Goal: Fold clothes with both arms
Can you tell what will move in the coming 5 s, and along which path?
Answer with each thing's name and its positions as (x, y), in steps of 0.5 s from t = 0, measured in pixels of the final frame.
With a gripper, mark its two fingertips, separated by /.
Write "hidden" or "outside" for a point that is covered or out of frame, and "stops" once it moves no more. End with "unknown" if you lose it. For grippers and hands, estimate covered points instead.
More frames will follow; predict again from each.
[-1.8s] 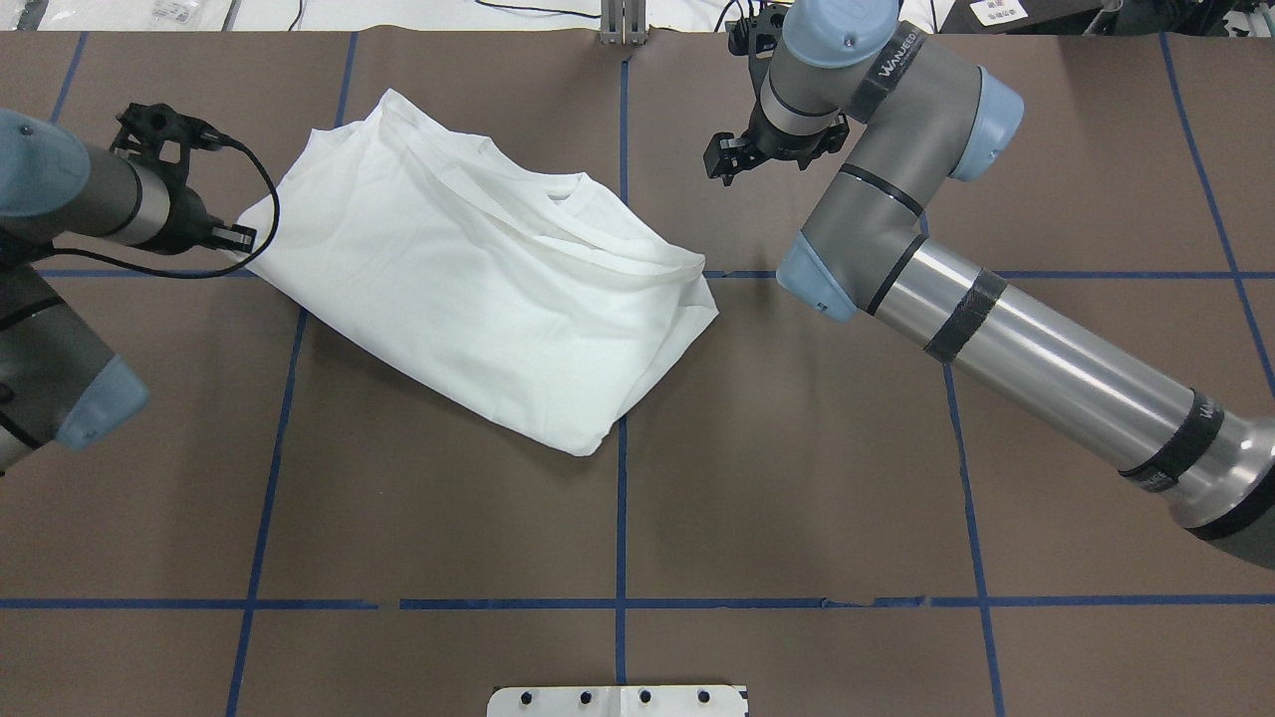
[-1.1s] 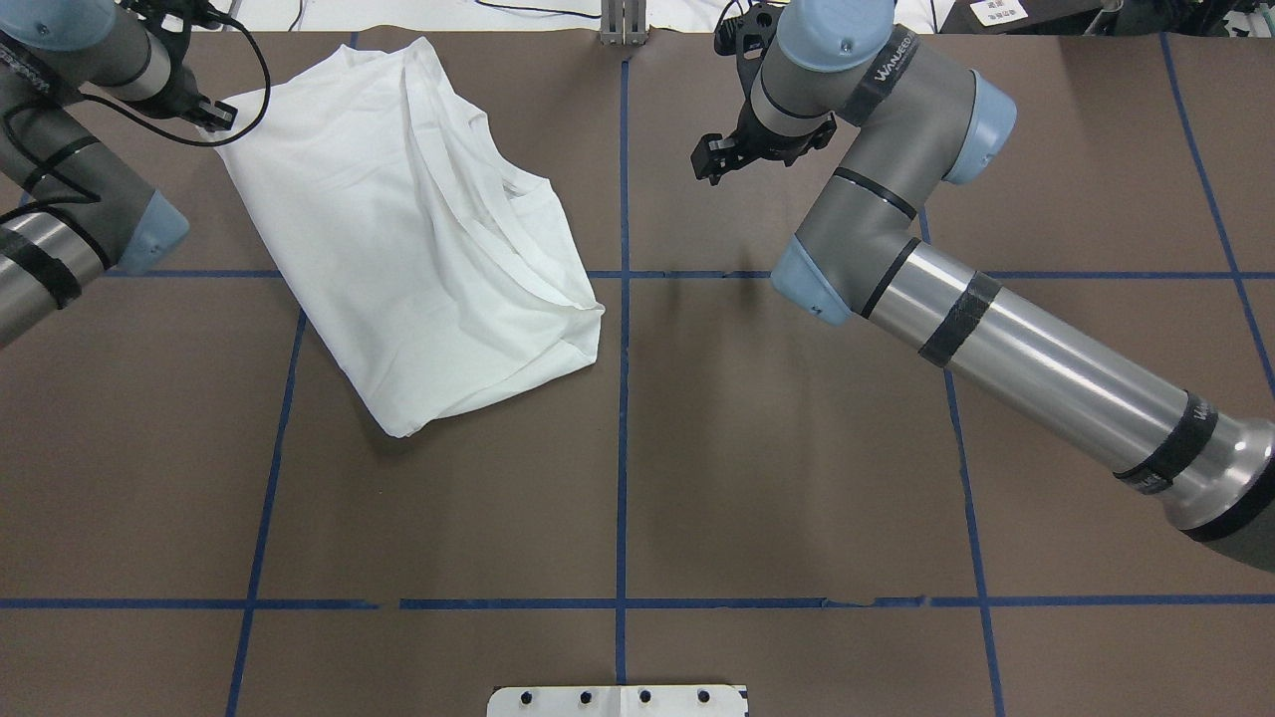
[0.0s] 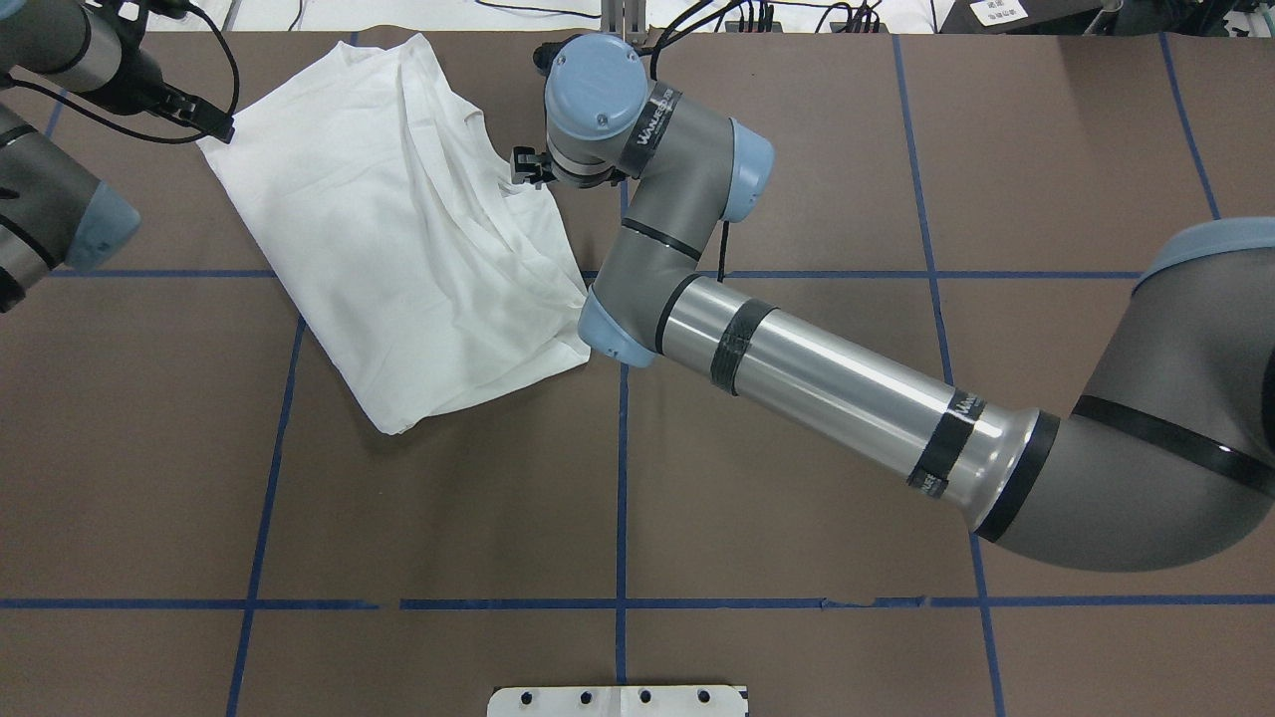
white T-shirt: (392, 233) (392, 233) (392, 233) (392, 233) (392, 233) (392, 233) (401, 235) (417, 239) (498, 263) (551, 308) (561, 337)
robot's right gripper: (541, 183)/(610, 180) (516, 211)/(578, 206) (527, 226)/(577, 220) (530, 232)/(573, 226) (536, 232)/(565, 228) (546, 232)/(557, 230) (543, 230)/(544, 230) (563, 222)/(564, 221) (644, 253)/(646, 252) (668, 338)/(670, 337) (676, 396)/(678, 396)

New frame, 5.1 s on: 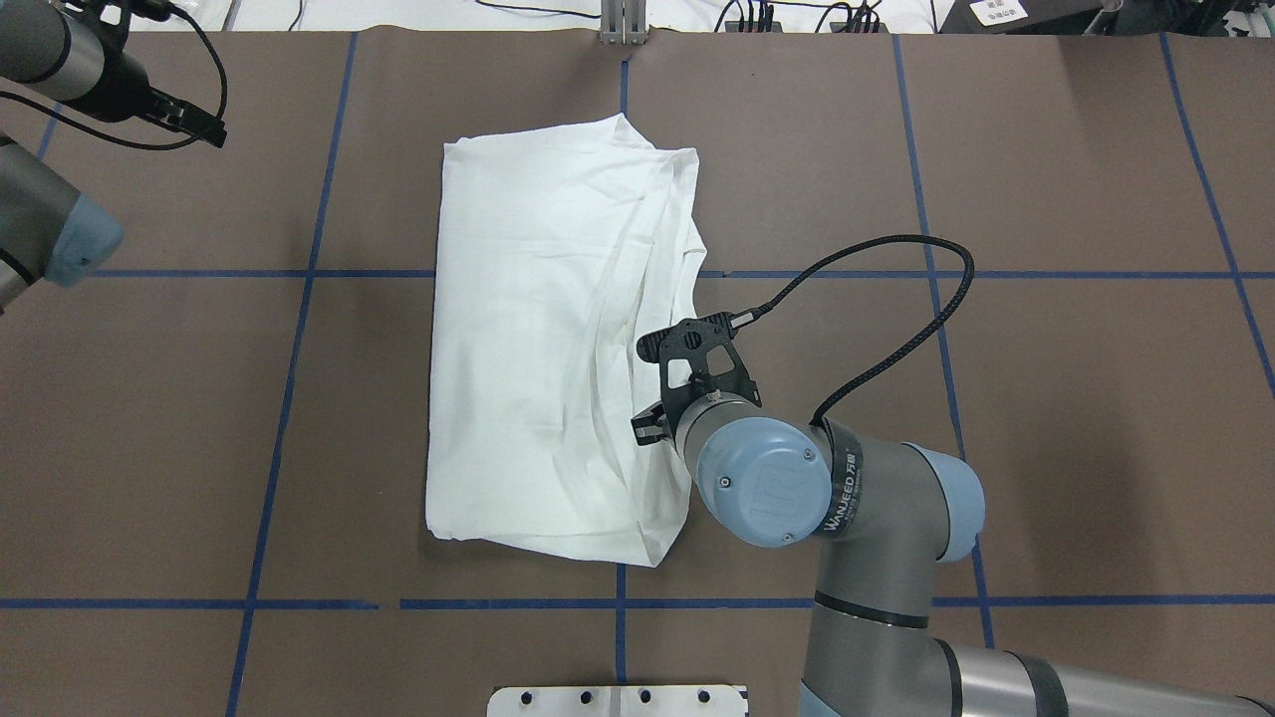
white T-shirt: (562, 341) (566, 345) (570, 349) (570, 349) (570, 349) (570, 349) (570, 349) (574, 350) (582, 353) (591, 356) (594, 356)
robot's left gripper: (156, 114)/(223, 140) (158, 111)/(225, 137) (159, 110)/(226, 136) (160, 111)/(226, 136) (159, 112)/(226, 137) (160, 112)/(226, 137) (159, 112)/(226, 137) (160, 111)/(226, 137) (160, 111)/(228, 134) (167, 122)/(233, 143) (215, 196)/(281, 203)
robot's right gripper: (679, 398)/(682, 397) (683, 370)/(727, 358) (598, 345)/(672, 327) (608, 381)/(670, 359) (612, 405)/(664, 385) (615, 416)/(657, 399) (629, 413)/(637, 410) (665, 406)/(666, 406) (739, 416)/(741, 415) (715, 408)/(752, 394) (685, 402)/(759, 393)

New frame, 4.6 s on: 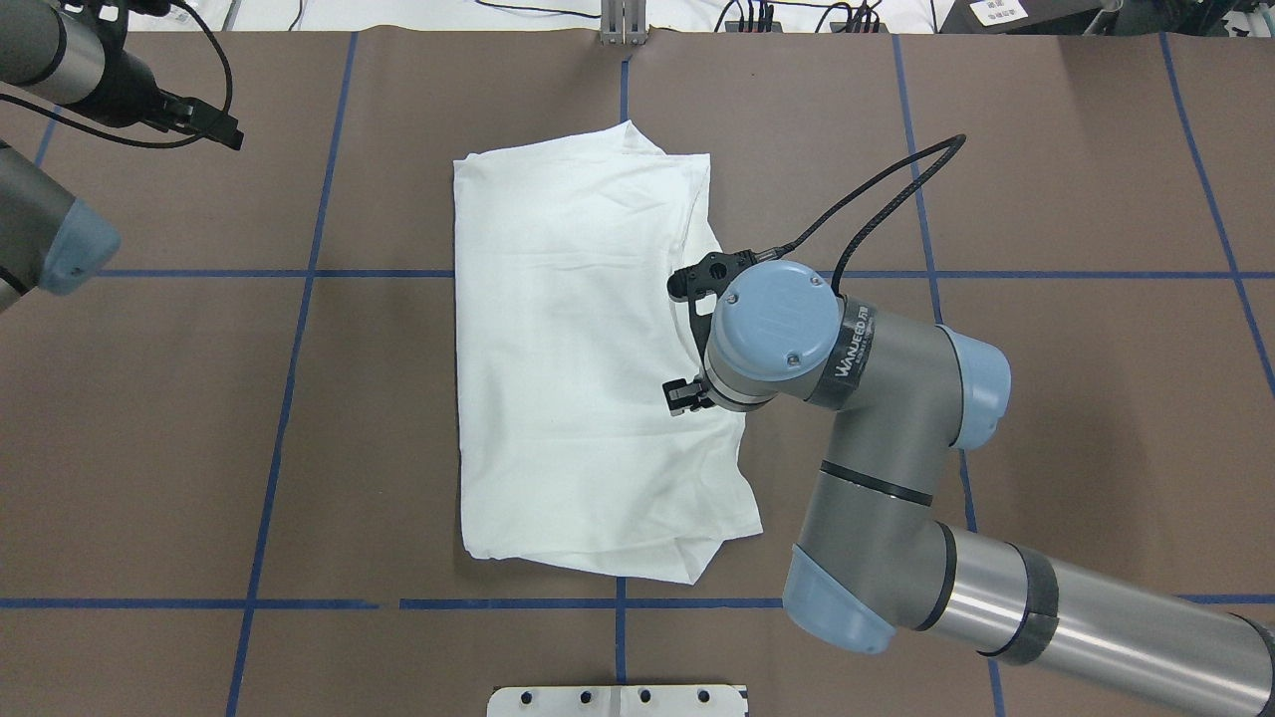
robot's left gripper: (174, 127)/(241, 145) (245, 251)/(311, 254) (372, 427)/(440, 414) (438, 501)/(506, 484) (452, 520)/(517, 505) (475, 524)/(507, 516) (492, 521)/(494, 521) stops
robot's right gripper: (700, 403)/(752, 387) (697, 405)/(770, 401) (708, 408)/(780, 411) (707, 409)/(779, 411) (708, 410)/(780, 412) (709, 411)/(781, 414) (707, 418)/(780, 435) (684, 470)/(752, 512) (678, 514)/(738, 563) (658, 517)/(715, 566) (659, 522)/(707, 564)

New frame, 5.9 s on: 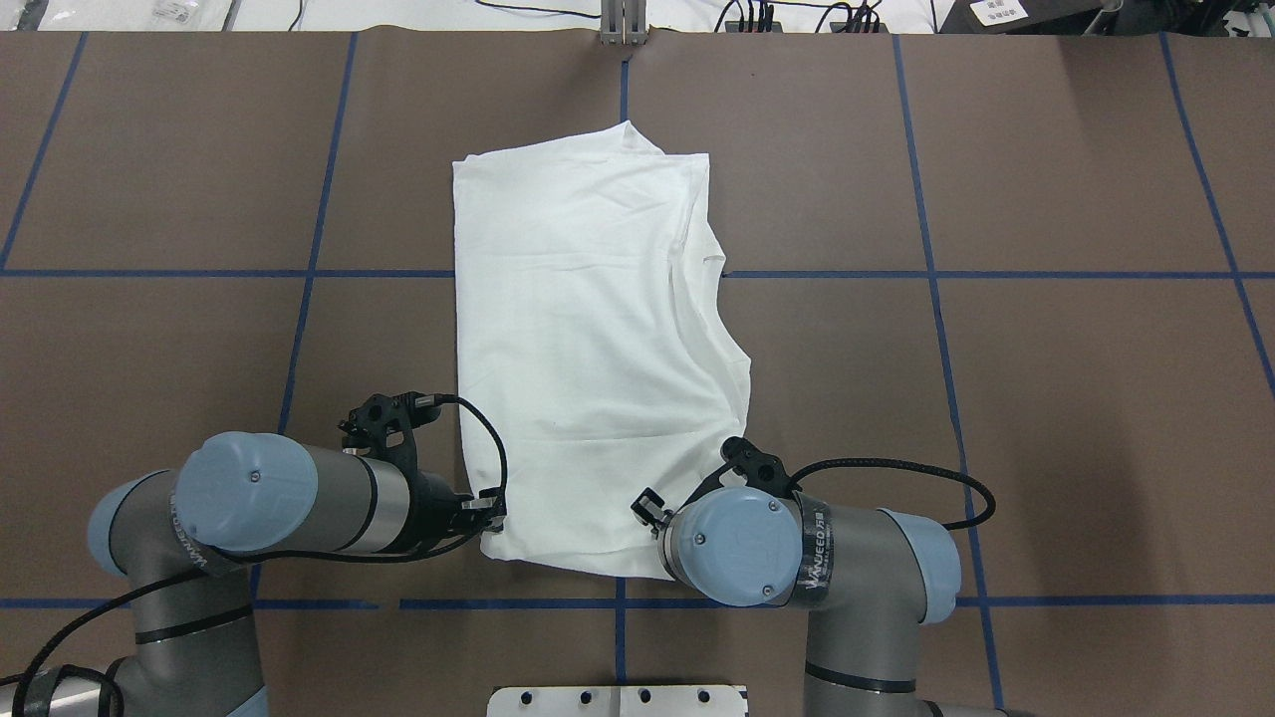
white T-shirt: (594, 356) (594, 356) (594, 356) (590, 378) (585, 405) (584, 409) (586, 376) (573, 358) (571, 346) stops
robot's left gripper: (498, 520)/(500, 520) (499, 520)/(501, 520) (500, 521)/(502, 520) (505, 547)/(507, 547) (483, 587)/(486, 586) (477, 476)/(480, 475) (458, 347)/(461, 346) (460, 295)/(463, 295) (460, 268)/(463, 268) (419, 248)/(468, 248) (394, 248)/(465, 252)
robot's right gripper: (661, 530)/(696, 561) (666, 534)/(688, 554) (676, 541)/(678, 543) (693, 557)/(695, 558) (716, 586)/(719, 588) (698, 480)/(701, 482) (660, 367)/(662, 368) (622, 291)/(624, 292) (631, 263)/(633, 263) (613, 245)/(655, 259) (595, 258)/(663, 279)

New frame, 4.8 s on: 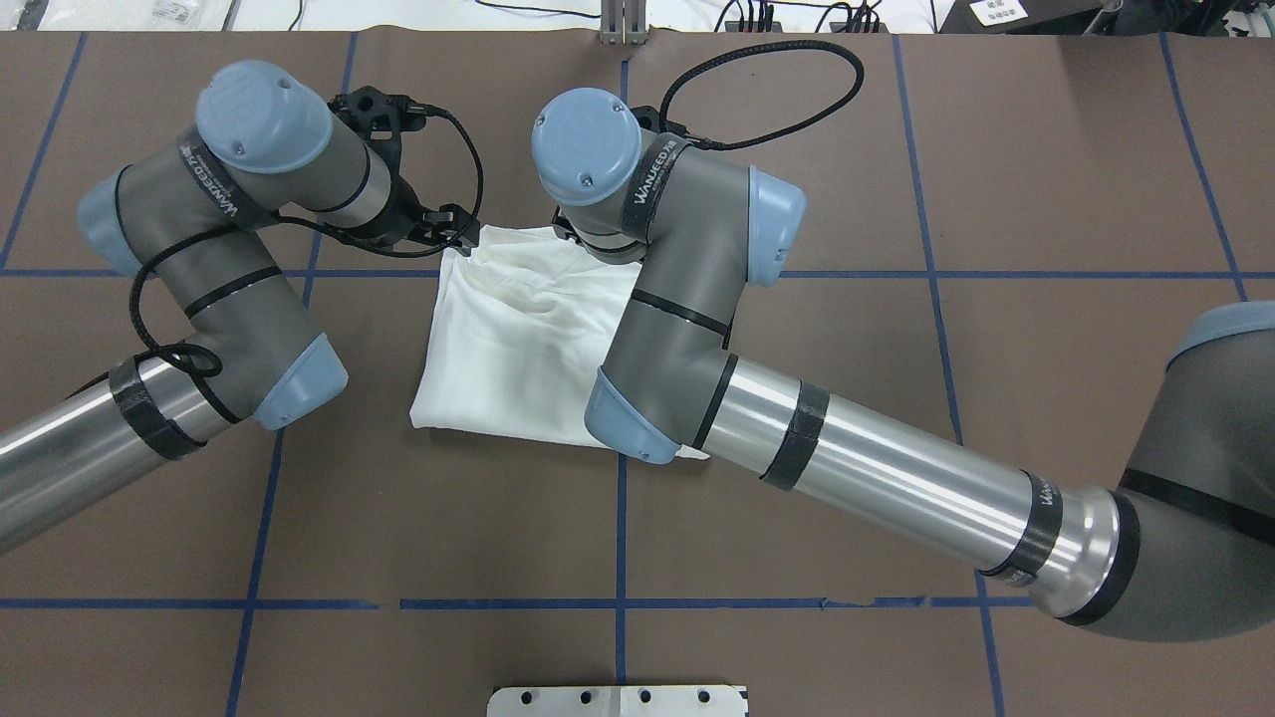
robot's left gripper: (397, 246)/(467, 249) (396, 254)/(466, 257) (404, 262)/(473, 267) (418, 296)/(486, 303) (427, 285)/(494, 289) (416, 210)/(482, 208) (394, 175)/(462, 176) (283, 141)/(358, 158) (82, 121)/(161, 157) outside outside
robot's right gripper: (598, 249)/(665, 271) (596, 256)/(665, 275) (613, 271)/(680, 281) (627, 225)/(697, 233) (637, 194)/(711, 201) (641, 194)/(714, 201) (662, 197)/(736, 202) (785, 173)/(865, 165) (1006, 158)/(1085, 132) (1242, 211)/outside outside

